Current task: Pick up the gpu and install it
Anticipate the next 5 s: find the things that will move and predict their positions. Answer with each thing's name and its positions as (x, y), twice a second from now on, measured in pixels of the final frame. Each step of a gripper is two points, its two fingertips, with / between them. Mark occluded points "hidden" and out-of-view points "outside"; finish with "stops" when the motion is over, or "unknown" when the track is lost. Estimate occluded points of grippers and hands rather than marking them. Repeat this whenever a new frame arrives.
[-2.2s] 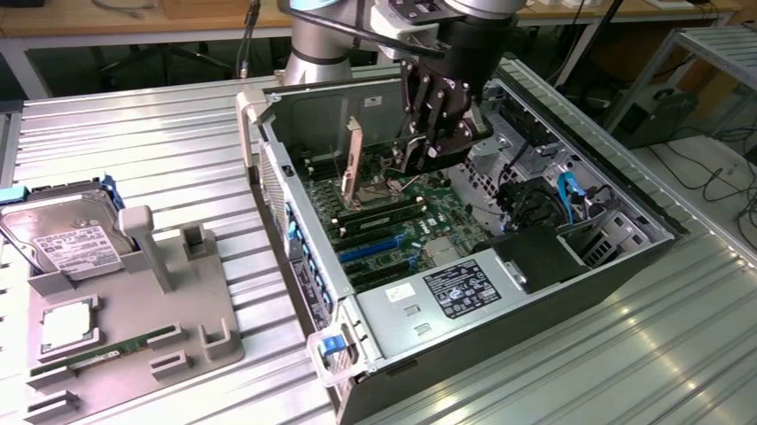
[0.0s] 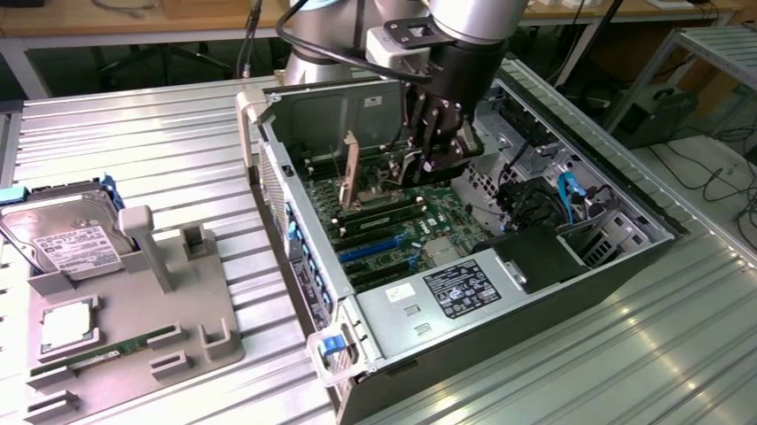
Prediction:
graphics card with metal bracket: (390, 182) (389, 187) (388, 191) (387, 194) (387, 195) (387, 195) (387, 195) (385, 198) (382, 202) (379, 206) (376, 209)
gripper: (415, 167)/(422, 177) (413, 171)/(420, 181) (412, 175)/(418, 185) (411, 178)/(417, 188) (410, 179)/(416, 189) (410, 179)/(416, 189) (410, 179)/(416, 189) (409, 182)/(415, 192) (406, 187)/(412, 197) (400, 193)/(406, 203) (398, 197)/(404, 207)

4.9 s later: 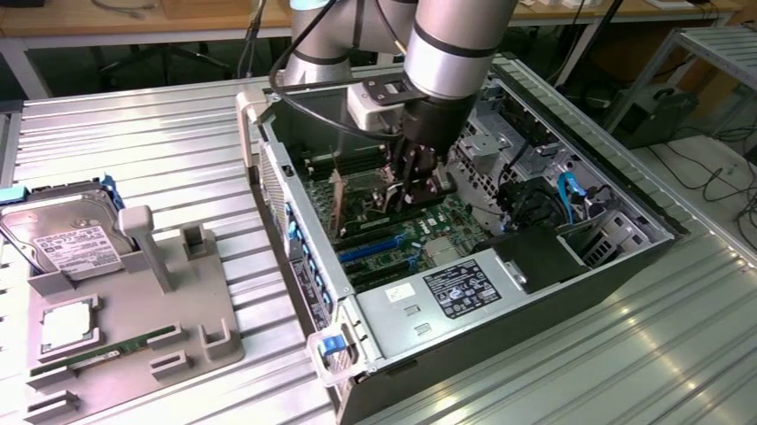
graphics card with metal bracket: (376, 209) (374, 211) (372, 214) (369, 216) (367, 219) (366, 221) (365, 222) (366, 224) (367, 226) stops
gripper: (398, 197)/(404, 207) (396, 198)/(402, 208) (394, 203)/(400, 213) (390, 207)/(396, 217) (390, 210)/(395, 220) (389, 212)/(395, 222) (387, 214)/(393, 224) (387, 215)/(392, 225) (386, 217)/(392, 227) stops

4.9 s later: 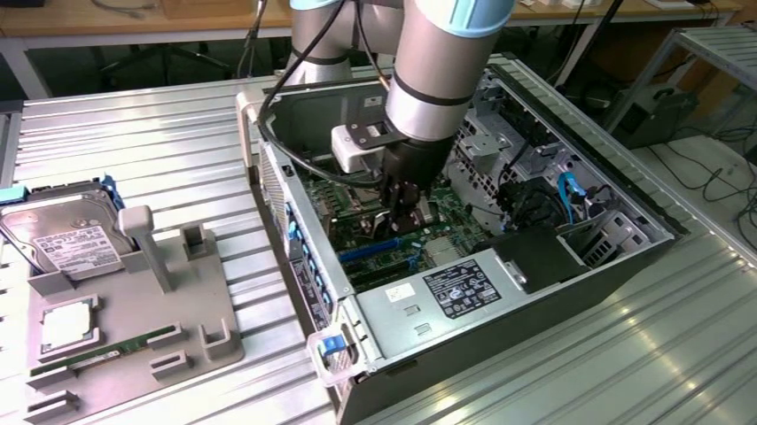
gripper: (386, 222)/(392, 232) (385, 224)/(391, 234) (385, 226)/(391, 236) (384, 227)/(389, 237) (381, 228)/(387, 238) (380, 228)/(385, 239) (378, 229)/(384, 239) (377, 228)/(383, 239) (375, 230)/(381, 240) stops

